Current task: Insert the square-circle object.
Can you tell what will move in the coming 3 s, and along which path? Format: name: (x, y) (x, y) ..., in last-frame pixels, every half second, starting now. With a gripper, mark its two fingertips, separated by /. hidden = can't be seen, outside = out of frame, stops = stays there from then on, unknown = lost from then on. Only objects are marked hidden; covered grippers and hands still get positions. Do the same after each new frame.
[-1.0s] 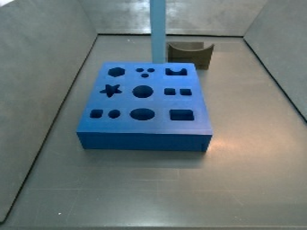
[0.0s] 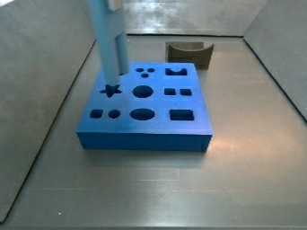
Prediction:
light blue square-circle peg: (111, 35) (109, 39) (109, 47) (102, 58) (94, 69) (92, 76) (92, 79)
robot gripper: (115, 9)/(104, 8) (111, 20)/(104, 17) (107, 33)/(105, 28) (97, 45)/(97, 40) (86, 58)/(88, 52) (83, 65)/(86, 60) (84, 69)/(87, 63)

